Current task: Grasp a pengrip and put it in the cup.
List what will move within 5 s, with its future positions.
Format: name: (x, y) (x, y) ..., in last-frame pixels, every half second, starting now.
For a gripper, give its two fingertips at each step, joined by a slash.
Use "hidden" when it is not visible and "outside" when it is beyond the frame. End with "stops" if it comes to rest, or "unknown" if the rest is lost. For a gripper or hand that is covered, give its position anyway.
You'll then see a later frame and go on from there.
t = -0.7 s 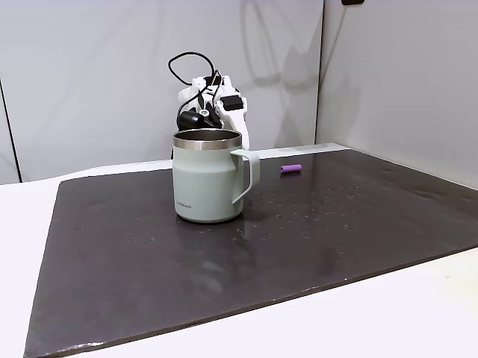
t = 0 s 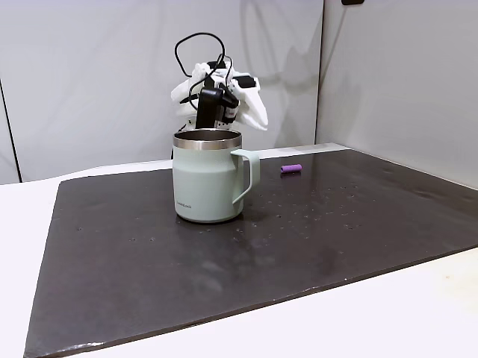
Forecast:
purple pen grip: (291, 169) (291, 169) (291, 169) (291, 169) (291, 169) (291, 169) (289, 168) (292, 150) (302, 108) (282, 89) (237, 89)
white robot gripper: (267, 125)/(266, 130) (284, 97)/(276, 107) (292, 112)/(281, 118) (300, 139)/(286, 137) (302, 159)/(287, 153) (300, 173)/(285, 164) (290, 174)/(282, 167) (287, 153)/(285, 150) (299, 111)/(295, 109) (279, 93)/(275, 90) (230, 92)/(228, 89)

